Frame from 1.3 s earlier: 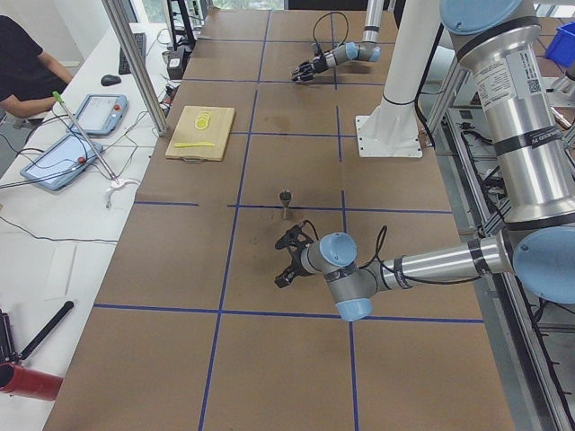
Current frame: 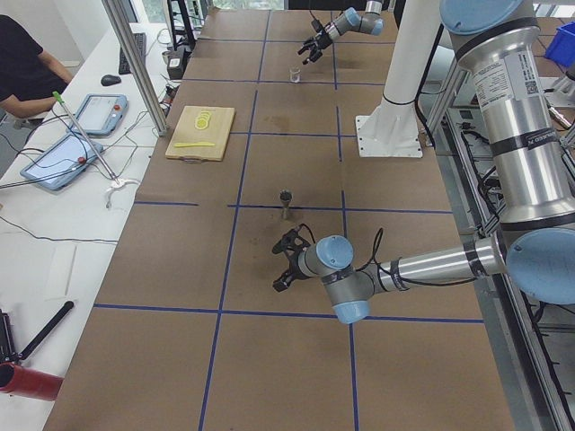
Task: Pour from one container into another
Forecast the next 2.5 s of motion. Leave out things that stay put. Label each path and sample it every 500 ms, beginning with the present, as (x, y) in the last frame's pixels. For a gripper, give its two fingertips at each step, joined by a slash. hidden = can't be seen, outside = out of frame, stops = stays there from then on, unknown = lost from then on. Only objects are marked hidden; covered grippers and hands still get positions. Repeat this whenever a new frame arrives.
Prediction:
robot's left gripper: (277, 283)/(294, 265) (275, 289)/(292, 269) (272, 293)/(287, 270) (265, 282)/(280, 256) (256, 294)/(269, 264) (268, 308)/(277, 276)
robot's right gripper: (302, 64)/(297, 55) (293, 42)/(290, 35) (280, 13)/(277, 5) (277, 1)/outside stops

